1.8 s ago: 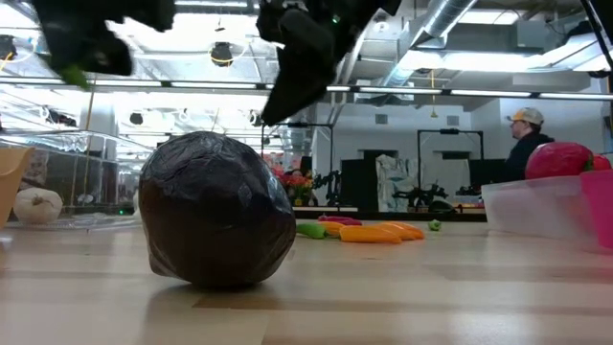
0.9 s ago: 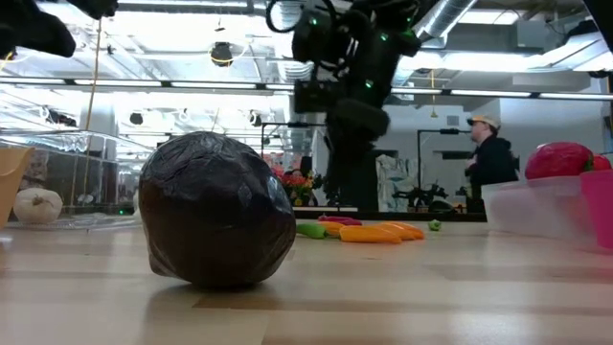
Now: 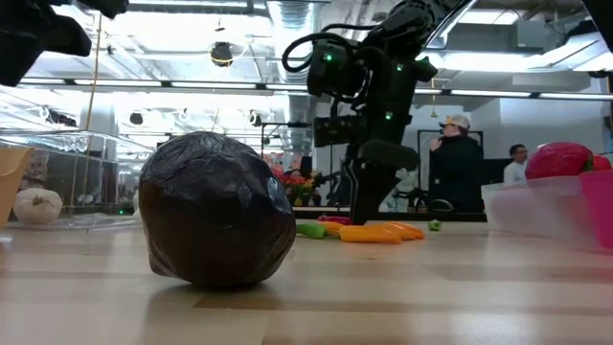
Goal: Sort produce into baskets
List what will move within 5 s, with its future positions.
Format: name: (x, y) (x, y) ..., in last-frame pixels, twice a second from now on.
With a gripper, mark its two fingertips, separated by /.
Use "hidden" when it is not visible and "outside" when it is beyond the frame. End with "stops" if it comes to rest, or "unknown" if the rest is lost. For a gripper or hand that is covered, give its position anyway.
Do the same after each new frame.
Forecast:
red chili pepper: (342, 221) (342, 221) (342, 221) (340, 221) (336, 221) (335, 221) (335, 221) (335, 221) (335, 221) (333, 221) (318, 210)
robot's left gripper: (5, 83)/outside (17, 84)/outside (19, 84)/outside (46, 83)/(22, 65) (62, 82)/(39, 63) (62, 82)/(39, 63) (64, 82)/(41, 64) (69, 84)/(48, 66) (70, 83)/(48, 66) (71, 83)/(49, 66) (86, 81)/(66, 63)
robot's right gripper: (355, 227)/(353, 224) (354, 226)/(352, 224) (353, 226)/(352, 225) (351, 225)/(351, 225) (344, 222)/(344, 222) (338, 213)/(335, 210) (335, 213)/(332, 210) (332, 219)/(329, 216) (333, 222)/(330, 219) (336, 231)/(333, 229) (334, 226)/(333, 226)

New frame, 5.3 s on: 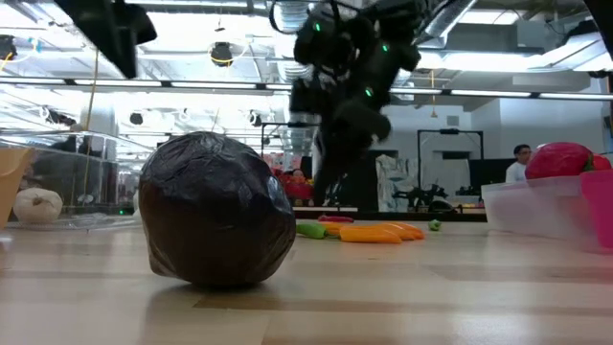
red chili pepper: (301, 192) (238, 109) (228, 94) (218, 83) (200, 86) (190, 88) hidden hidden hidden hidden hidden
robot's left gripper: (135, 76)/(120, 61) (186, 75)/(182, 65) (201, 76)/(200, 68) (204, 77)/(204, 75) (200, 76)/(199, 76) (69, 74)/(69, 74) outside outside outside outside outside
robot's right gripper: (313, 196)/(312, 196) (252, 119)/(253, 121) (233, 94)/(234, 96) (233, 94)/(234, 96) (232, 93)/(238, 101) (233, 93)/(242, 106) (242, 107)/(254, 118) (255, 123)/(268, 132) (262, 106)/(275, 117) (253, 168)/(267, 174) (250, 192)/(264, 195)

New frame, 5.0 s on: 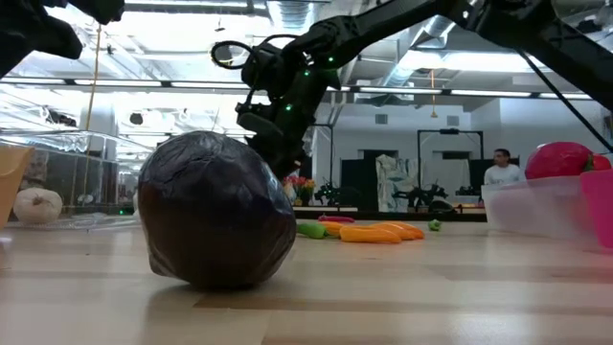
robot's left gripper: outside (17, 88)/outside (23, 90)/outside (24, 90)/outside (30, 91)/(2, 73) (31, 91)/(3, 74) (31, 91)/(3, 74) (37, 93)/(11, 76) (37, 93)/(10, 76) (38, 93)/(12, 76) (62, 93)/(41, 76)
robot's right gripper: (250, 192)/(264, 195) (252, 193)/(262, 196) (254, 193)/(260, 196) (267, 189)/(273, 191) (263, 179)/(268, 181) (262, 178)/(268, 181) (258, 175)/(270, 182) (244, 169)/(256, 174) (247, 173)/(250, 174) (251, 191)/(254, 188) (261, 206)/(264, 203)

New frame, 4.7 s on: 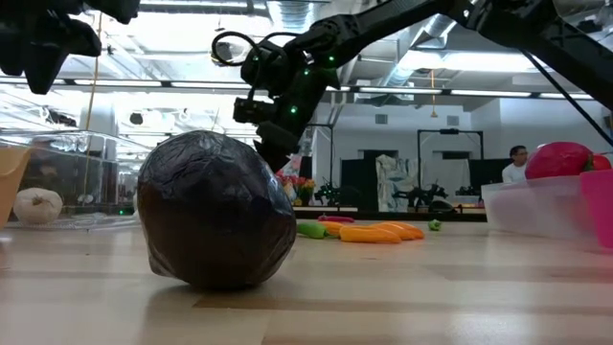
red tomato: hidden hidden hidden hidden hidden hidden (347, 205) (389, 206) (432, 207) (454, 207) (445, 207)
robot's left gripper: (39, 92)/(13, 75) (106, 95)/(94, 83) (109, 84)/(99, 76) (115, 69)/(107, 52) (134, 83)/(123, 64) (143, 106)/(135, 95) (142, 139)/(135, 132) (142, 140)/(135, 134) (140, 144)/(132, 139) stops
robot's right gripper: (254, 195)/(257, 193) (257, 206)/(262, 203) (240, 198)/(249, 198) (236, 195)/(249, 197) (235, 194)/(250, 197) (240, 197)/(258, 201) (238, 194)/(256, 199) (270, 187)/(283, 189) (326, 129)/(337, 136) (350, 119)/(362, 125) (375, 121)/(391, 125)

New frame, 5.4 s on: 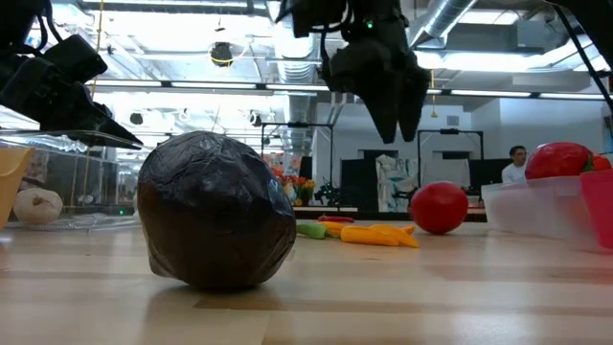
red tomato: (439, 207) (454, 207) (453, 208) (453, 207) (455, 207) (457, 193) (464, 149) (482, 119) (502, 133) (522, 147) (486, 170)
robot's right gripper: (396, 142)/(415, 139) (421, 174)/(441, 160) (440, 196)/(460, 178) (441, 221)/(462, 201) (440, 221)/(460, 203) (446, 220)/(463, 202) (449, 145)/(460, 140) (491, 134)/(502, 126) (504, 147)/(514, 138) (520, 159)/(531, 147) (521, 159)/(532, 146)

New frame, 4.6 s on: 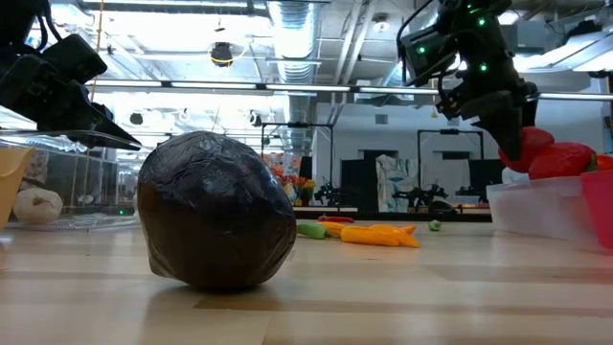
red tomato: (526, 149) (476, 175) (427, 201) (357, 205) (308, 205) (306, 205) (313, 205) (348, 161) (382, 116) (472, 135) (512, 153)
robot's right gripper: (520, 159)/(531, 147) (520, 160)/(532, 146) (530, 155)/(539, 141) (404, 135)/(431, 140) (321, 112)/(343, 127) (287, 176)/(303, 179) (311, 226)/(320, 219) (321, 195)/(326, 192) (391, 129)/(393, 132) (486, 146)/(491, 141) (531, 167)/(537, 159)

